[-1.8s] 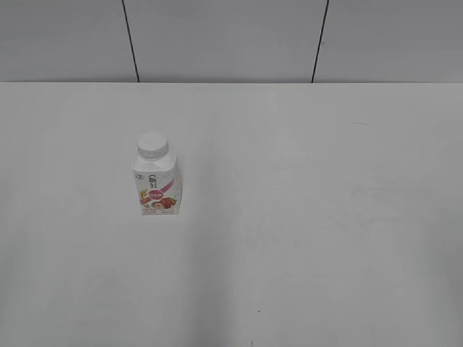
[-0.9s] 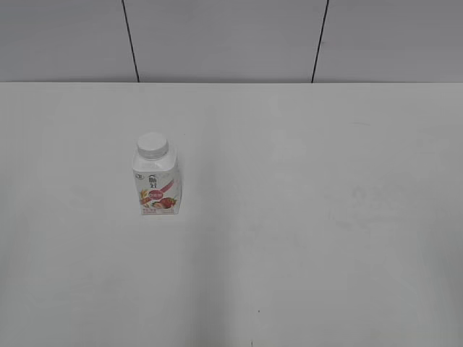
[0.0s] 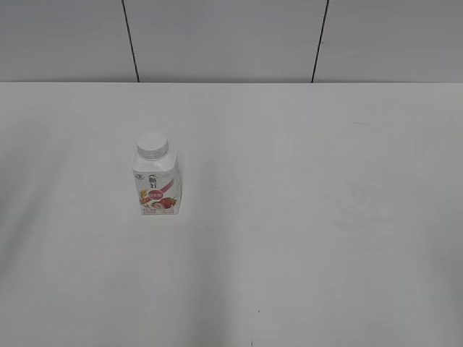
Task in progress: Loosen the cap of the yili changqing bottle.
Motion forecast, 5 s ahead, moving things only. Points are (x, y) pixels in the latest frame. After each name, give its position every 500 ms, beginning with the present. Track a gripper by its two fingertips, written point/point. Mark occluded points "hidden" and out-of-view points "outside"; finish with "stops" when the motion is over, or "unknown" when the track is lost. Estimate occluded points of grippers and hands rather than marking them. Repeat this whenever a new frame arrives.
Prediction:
robot's left gripper: outside outside (29, 100)/(63, 112) (48, 121)/(71, 133) (79, 153)/(90, 173) (95, 167)/(98, 190) (111, 166)/(109, 189) (110, 165)/(109, 187) (115, 168)/(114, 196) (148, 175)/(146, 203) (169, 174)/(168, 201)

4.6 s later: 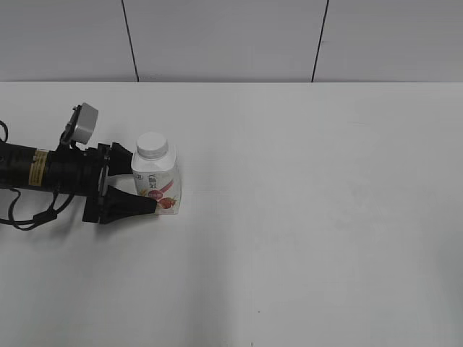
white yogurt bottle: (157, 176) (157, 176) (157, 176) (171, 180) (211, 162) (212, 156) (237, 164) (237, 176) (239, 186) (240, 190) (240, 192)
robot's left gripper: (155, 177)/(154, 204) (173, 179)/(172, 205) (176, 181)/(175, 202) (188, 185)/(187, 204) (229, 169)/(232, 188) (230, 162)/(235, 180) (254, 168)/(261, 186) (253, 181)/(261, 200) (257, 192)/(262, 212) (257, 194)/(262, 215) (258, 199)/(261, 221)

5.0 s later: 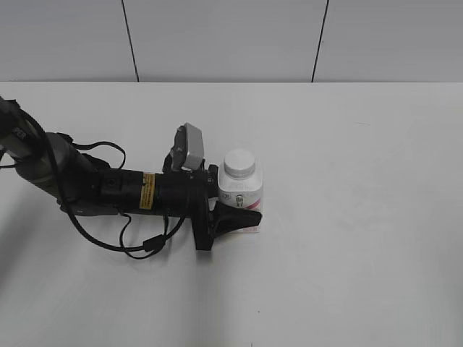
robot's right gripper: outside outside (456, 167)/outside (354, 154)/(400, 168) (327, 146)/(376, 166) (266, 150)/(315, 163) (235, 152)/(281, 162) (224, 154)/(269, 162) (223, 167)/(266, 172) (224, 167)/(266, 172) (227, 167)/(258, 171)

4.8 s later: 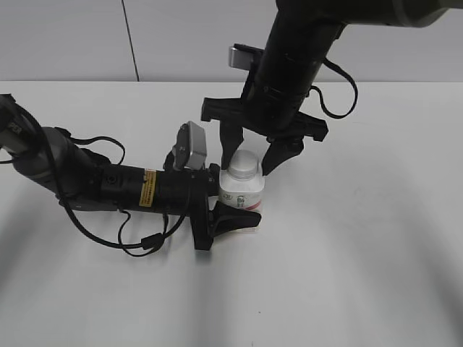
robot's right gripper: (226, 166)/(262, 171) (227, 167)/(257, 170) (229, 172)/(254, 165) (236, 178)/(249, 161) (242, 182)/(245, 161) (246, 183)/(240, 161) (244, 182)/(237, 159) (243, 183)/(236, 159) (240, 186)/(235, 161) (241, 172)/(245, 140) (235, 160)/(271, 146)

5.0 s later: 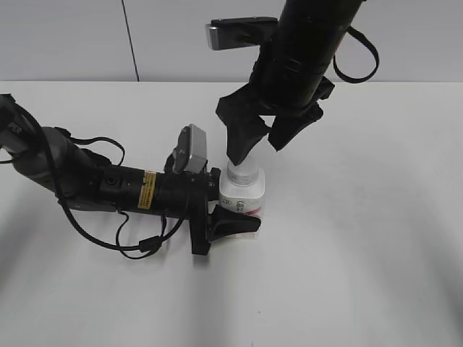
robot's right gripper: (235, 160)/(271, 146) (226, 146)/(269, 145) (224, 162)/(267, 162) (223, 170)/(265, 170) (224, 179)/(261, 179) (228, 179)/(260, 179) (230, 175)/(259, 173) (233, 178)/(257, 169) (241, 182)/(250, 163) (246, 183)/(246, 162) (246, 183)/(245, 162)

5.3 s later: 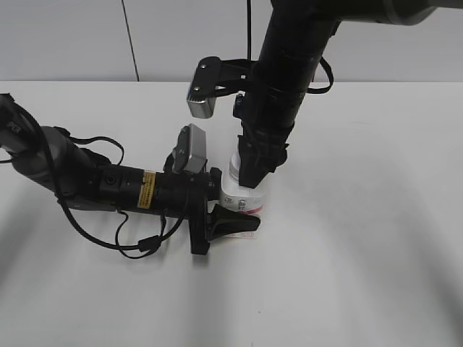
robot's right gripper: (246, 183)/(245, 162) (236, 187)/(237, 158) (236, 187)/(237, 158) (236, 175)/(241, 146) (233, 161)/(250, 138) (229, 159)/(255, 142) (233, 153)/(272, 147) (224, 144)/(263, 142) (227, 160)/(265, 157) (226, 167)/(264, 164) (230, 168)/(260, 167)

